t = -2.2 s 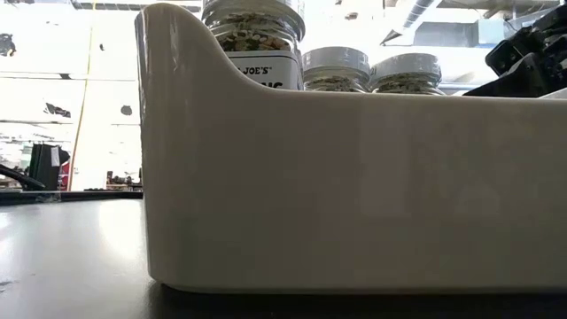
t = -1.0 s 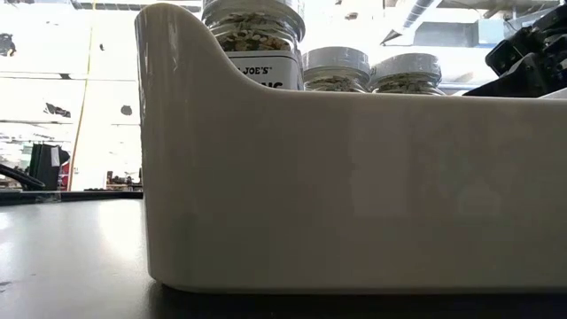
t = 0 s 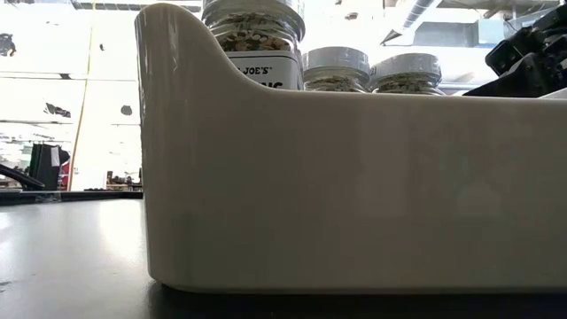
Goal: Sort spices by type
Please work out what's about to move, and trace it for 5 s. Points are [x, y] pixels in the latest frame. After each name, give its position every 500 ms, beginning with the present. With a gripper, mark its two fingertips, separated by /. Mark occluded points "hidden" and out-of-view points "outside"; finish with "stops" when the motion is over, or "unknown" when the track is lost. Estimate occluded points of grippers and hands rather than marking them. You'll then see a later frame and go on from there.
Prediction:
left gripper: outside outside [70, 66]/[84, 71] [175, 61]/[187, 70] [243, 76]/[254, 85] [254, 107]/[265, 114] [252, 117]/[262, 124] [248, 127]/[258, 134] stops

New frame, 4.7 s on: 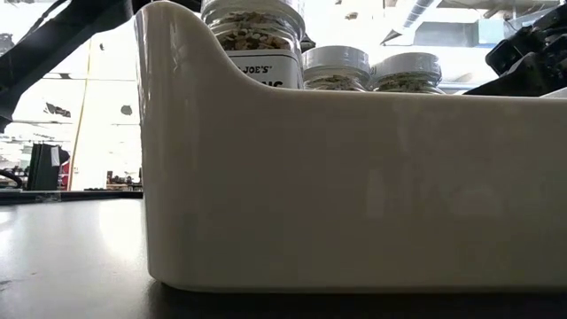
left gripper: [246, 131]/[257, 137] [246, 131]/[257, 137] [243, 133]/[255, 139] [240, 135]/[252, 141] [237, 137]/[250, 144] [237, 137]/[250, 144] [235, 136]/[253, 144] [233, 135]/[256, 145] [236, 121]/[263, 133] [237, 87]/[264, 102] [237, 50]/[264, 67]

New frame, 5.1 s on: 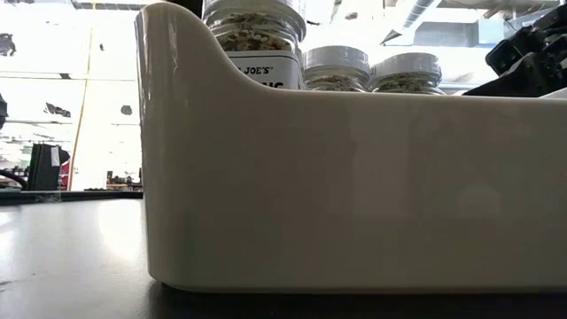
left gripper: [237, 43]/[264, 60] [183, 72]/[210, 88] [140, 93]/[165, 108] [129, 87]/[154, 103] [126, 63]/[153, 83] [126, 58]/[152, 79] stops

